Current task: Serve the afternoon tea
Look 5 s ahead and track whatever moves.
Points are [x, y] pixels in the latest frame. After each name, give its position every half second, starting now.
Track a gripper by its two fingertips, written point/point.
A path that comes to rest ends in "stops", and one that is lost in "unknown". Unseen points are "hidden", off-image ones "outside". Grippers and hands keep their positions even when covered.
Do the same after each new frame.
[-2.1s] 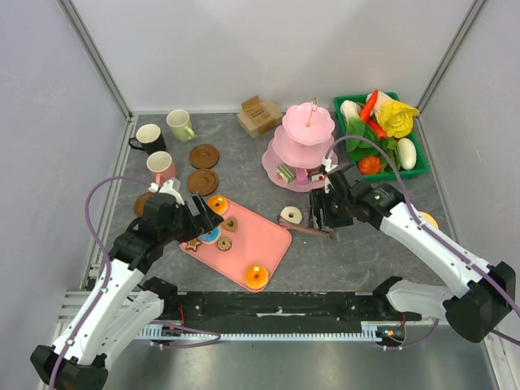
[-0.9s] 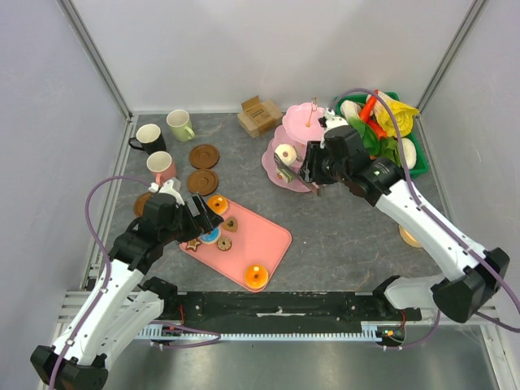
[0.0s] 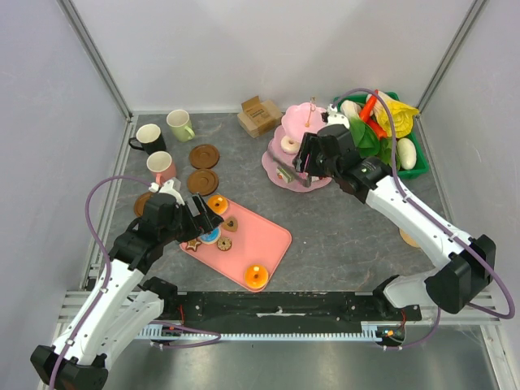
metal tongs: [291, 169] [263, 214] [261, 225] [261, 225] [260, 225] [267, 212] [272, 193] [274, 185] [274, 186] [280, 185] [292, 196]
robot's left gripper: [199, 229]/[221, 219] [199, 229]/[221, 219] [216, 220]/[237, 211] [251, 193]/[271, 194] [253, 207]/[253, 207] [255, 193]/[255, 193] [269, 167]/[269, 167] [278, 169]/[278, 169] [278, 170]/[278, 170] [269, 172]/[276, 175] [212, 196]/[230, 193]
robot's right gripper: [295, 161]/[313, 163] [301, 164]/[319, 166] [314, 199]/[338, 201] [319, 205]/[343, 210] [320, 209]/[345, 214] [307, 217]/[326, 212] [286, 224]/[289, 210] [266, 231]/[263, 215] [262, 211]/[259, 202] [266, 201]/[268, 196] [278, 206]/[292, 205]

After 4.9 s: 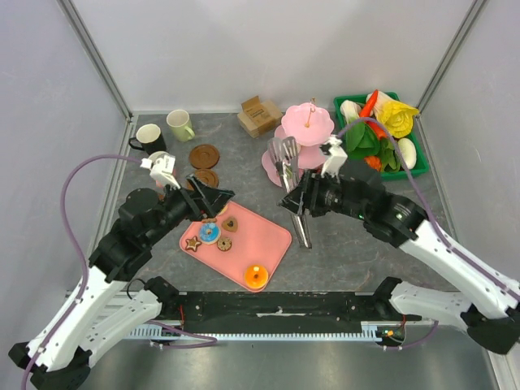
metal tongs: [292, 188] [287, 249] [285, 269] [287, 271] [310, 229] [329, 190] [331, 179] [326, 178] [316, 185] [281, 206] [254, 216]
orange donut: [256, 276] [256, 276] [256, 277] [257, 273] [282, 211] [307, 158] [315, 148] stops
robot's left gripper: [216, 194]/[233, 192] [197, 212]/[219, 206] [196, 219]/[218, 213] [196, 219]/[219, 214] [196, 222]/[220, 216] [198, 226]/[222, 220] [198, 226]/[222, 220] [198, 226]/[221, 220] [198, 227]/[221, 221] [197, 228]/[221, 222] [194, 233]/[217, 226]
robot's right gripper: [278, 202]/[292, 201] [283, 267]/[299, 258] [283, 282]/[298, 271] [288, 284]/[296, 277] [288, 255]/[295, 251] [323, 190]/[331, 191] [327, 182]/[334, 183] [318, 181]/[334, 182] [323, 188]/[342, 189] [289, 222]/[302, 215] [246, 223]/[259, 218]

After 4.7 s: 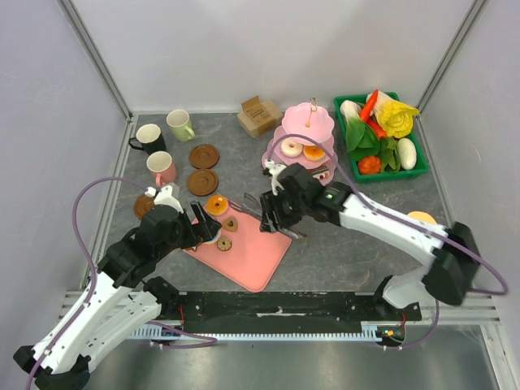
metal tongs: [265, 217] [243, 215] [242, 217] [245, 217] [284, 182] [353, 136] [361, 138] [344, 147] [341, 149] [340, 150] [325, 160]
orange donut: [217, 205] [217, 205] [213, 207] [215, 204] [253, 152] [341, 95] [350, 112] hidden hidden hidden hidden
robot's right gripper: [261, 228]/[274, 222] [239, 222]/[253, 217] [238, 225]/[248, 222] [241, 223]/[248, 220] [274, 191]/[281, 191] [349, 130]/[356, 133] [354, 145]/[361, 148] [335, 155]/[341, 157] [328, 157]/[341, 161] [348, 149]/[364, 155] [310, 161]/[325, 158]

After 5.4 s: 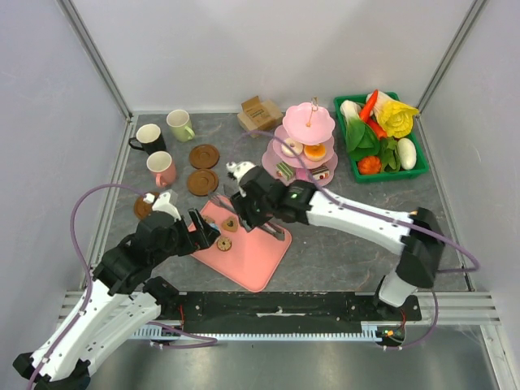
metal tongs: [245, 214] [237, 225] [237, 229] [240, 232] [248, 215] [262, 182] [274, 154] [277, 154] [279, 154] stops
blue donut: [209, 233] [209, 233] [209, 233] [211, 228] [223, 204] [248, 161] [271, 124] [276, 123] [281, 122] [284, 132] hidden
robot's right gripper: [242, 221]/[256, 212] [235, 233]/[247, 221] [234, 241]/[244, 230] [239, 241]/[245, 235] [248, 221]/[253, 216] [272, 155]/[279, 153] [279, 155]/[284, 153] [285, 154]/[291, 152] [290, 152]/[296, 151] [292, 157]/[300, 155] [290, 159]/[302, 154]

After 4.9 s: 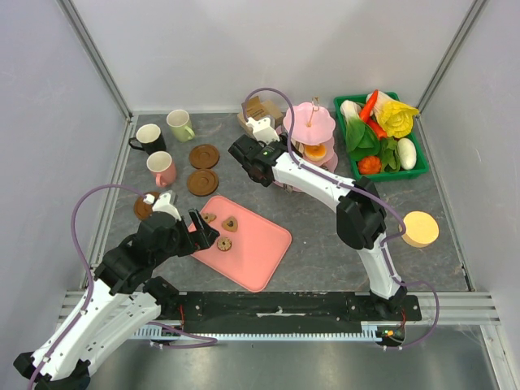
metal tongs: [281, 159] [277, 153] [268, 160] [267, 196] [259, 249] [253, 257] [249, 260] [249, 261] [250, 258] [280, 183] [294, 157]
robot's left gripper: [194, 239]/[217, 233] [194, 239]/[218, 232] [195, 239]/[218, 233] [193, 239]/[217, 233] [192, 237]/[215, 231] [191, 237]/[215, 231] [186, 240]/[211, 234] [183, 242]/[208, 235] [184, 239]/[209, 232] stops
robot's right gripper: [290, 158]/[303, 154] [283, 163]/[294, 159] [265, 166]/[278, 160] [265, 205]/[278, 198] [258, 262]/[269, 250] [254, 269]/[264, 255] [253, 265]/[263, 251] [252, 265]/[261, 253] [254, 260]/[261, 250] [270, 193]/[281, 188] [295, 146]/[306, 144]

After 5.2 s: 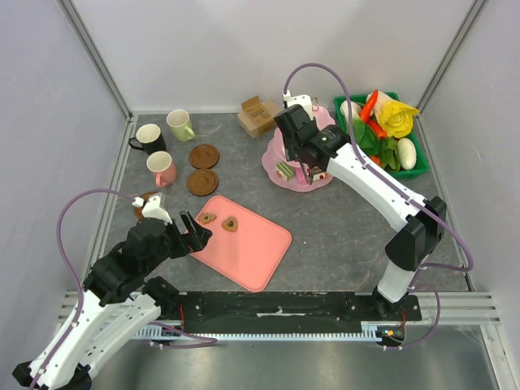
metal tongs: [299, 149] [299, 149] [296, 146] [252, 218] [235, 240] [226, 246] [220, 247] stops
robot's left gripper: [186, 238]/[210, 232] [186, 238]/[210, 232] [186, 238]/[210, 232] [182, 235]/[206, 228] [181, 234]/[205, 227] [171, 237]/[197, 228] [160, 238]/[187, 228] [155, 239]/[183, 228] [157, 238]/[184, 227] [168, 229]/[193, 220] [164, 231]/[188, 226]
robot's right gripper: [294, 151]/[308, 148] [293, 151]/[311, 148] [287, 150]/[305, 145] [263, 231]/[272, 218] [248, 256]/[251, 240] [241, 253]/[242, 237] [233, 252]/[234, 235] [230, 250]/[231, 236] [232, 246]/[234, 232] [237, 239]/[240, 225] [232, 244]/[234, 228]

